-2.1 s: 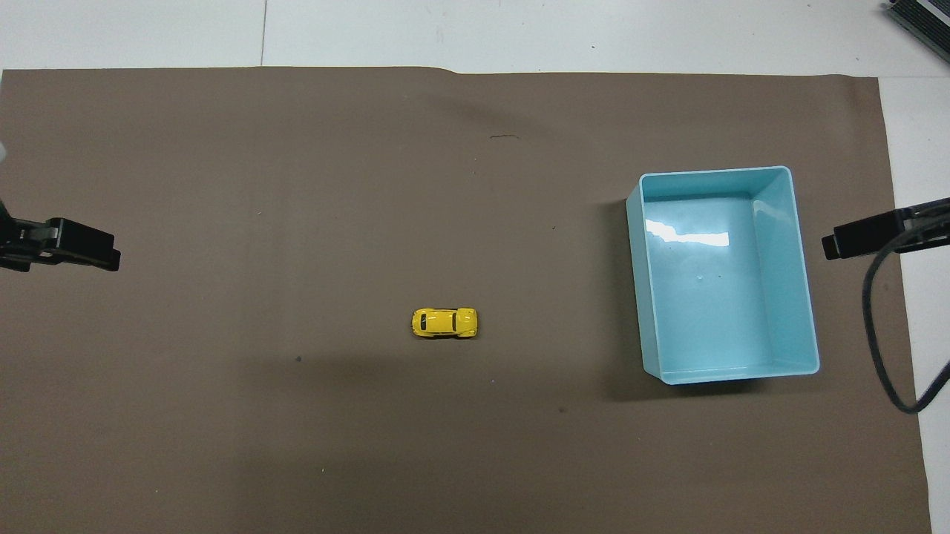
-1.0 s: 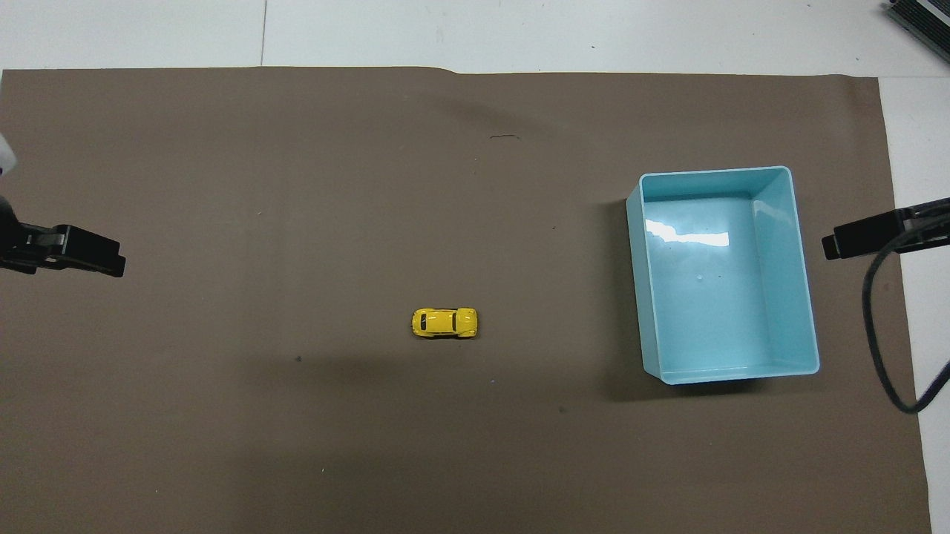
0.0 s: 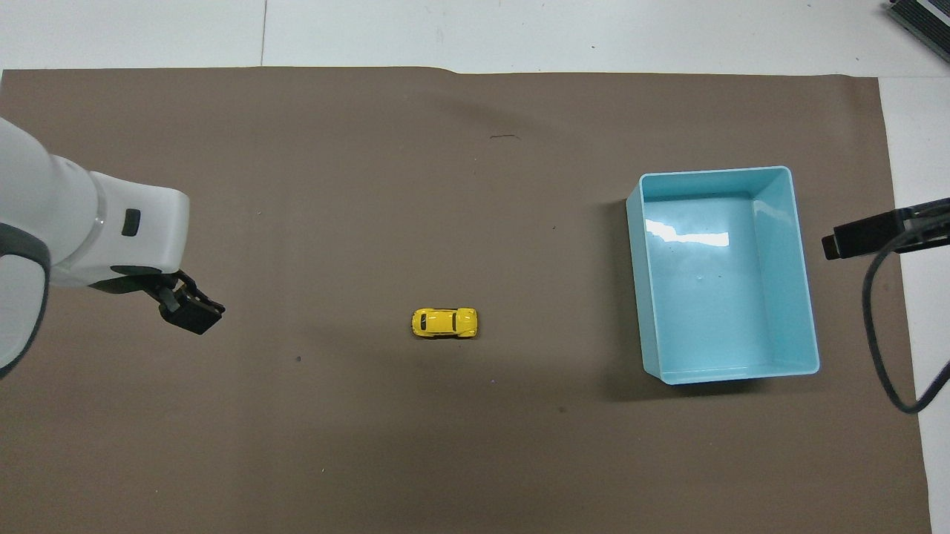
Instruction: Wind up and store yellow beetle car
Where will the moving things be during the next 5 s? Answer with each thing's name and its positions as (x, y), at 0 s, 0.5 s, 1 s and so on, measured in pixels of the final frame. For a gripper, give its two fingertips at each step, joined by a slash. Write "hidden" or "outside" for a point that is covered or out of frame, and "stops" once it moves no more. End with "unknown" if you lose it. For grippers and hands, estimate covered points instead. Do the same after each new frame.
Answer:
robot's left gripper: (217, 310)/(171, 257) (265, 311)/(235, 249) (358, 322)/(343, 263) (423, 337)/(414, 283) (450, 342)/(440, 292) (452, 342)/(445, 300) (451, 335)/(447, 311) (445, 342)/(434, 293) (447, 342)/(436, 291) (440, 330)/(435, 307) (431, 329)/(426, 306)

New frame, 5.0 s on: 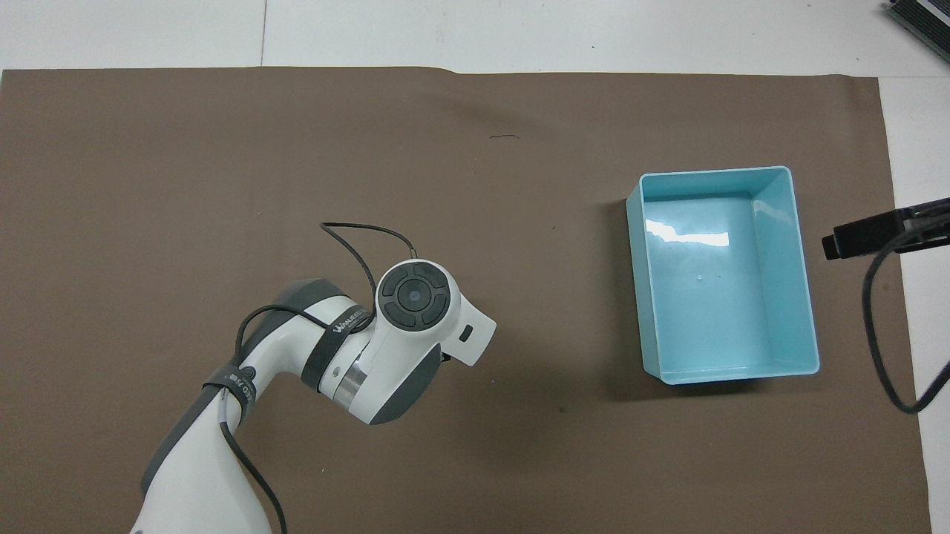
yellow beetle toy car: hidden hidden hidden (341, 314) (365, 312) (500, 308) (552, 304) (598, 300) stops
robot's left gripper: (432, 329)/(428, 306) (404, 328)/(400, 305) (366, 325)/(363, 302) (328, 322)/(327, 299) (312, 322)/(307, 272) (288, 276)/(262, 224) (244, 243)/(188, 211) (168, 216)/(95, 205) (109, 232)/(32, 233) (109, 245)/(32, 246) (86, 253)/(5, 253)
robot's right gripper: (918, 234)/(832, 247) (918, 234)/(832, 247) (918, 234)/(832, 247) (922, 234)/(836, 247) (923, 234)/(837, 247) (927, 235)/(841, 246) (904, 254)/(825, 282) (797, 281)/(748, 345) (689, 282)/(676, 354) (618, 305)/(612, 368) (607, 297)/(611, 354)

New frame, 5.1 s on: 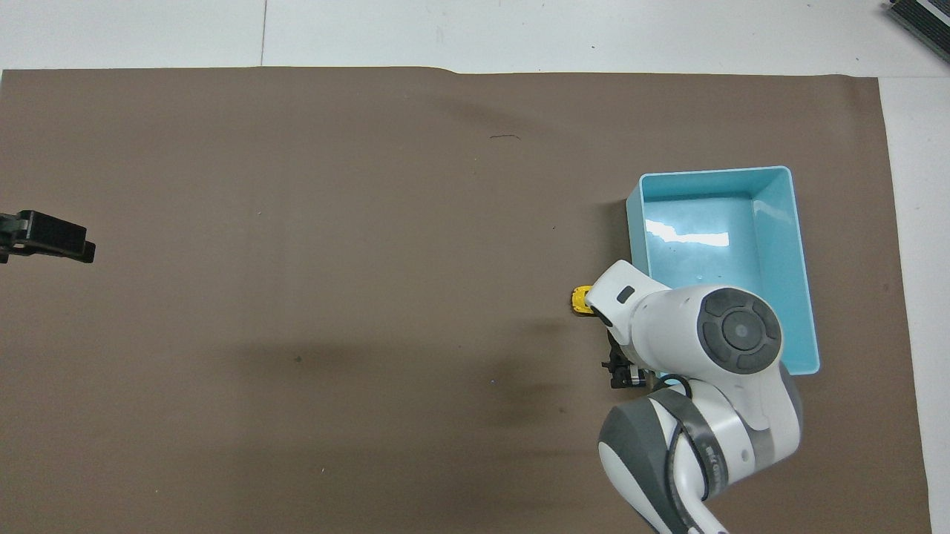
yellow beetle toy car: (604, 300) (604, 300) (603, 300) (604, 284) (655, 275) (704, 279) (709, 286) (700, 295) stops
robot's right gripper: (612, 290)/(617, 346) (603, 279)/(606, 329) (595, 284)/(597, 308) (599, 269)/(601, 296) (664, 256)/(667, 284) (699, 266)/(706, 293) (703, 270)/(709, 297) (692, 281)/(697, 306) (693, 275)/(699, 314) (722, 252)/(726, 309) (750, 259)/(722, 313)

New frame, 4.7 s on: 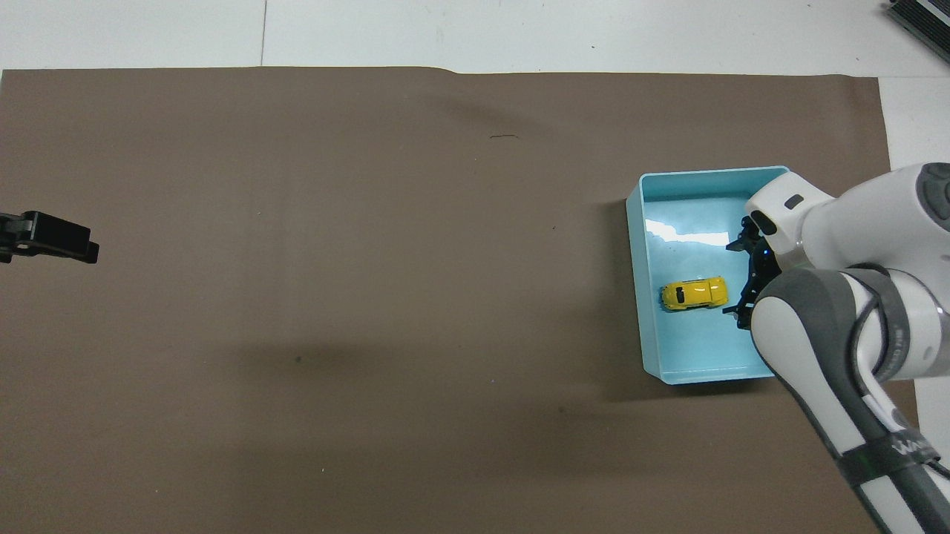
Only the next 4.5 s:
robot's right gripper: (735, 250)/(730, 308) (765, 264)/(723, 312) (803, 276)/(737, 291) (824, 269)/(752, 276) (838, 246)/(764, 251) (844, 246)/(770, 250) stops

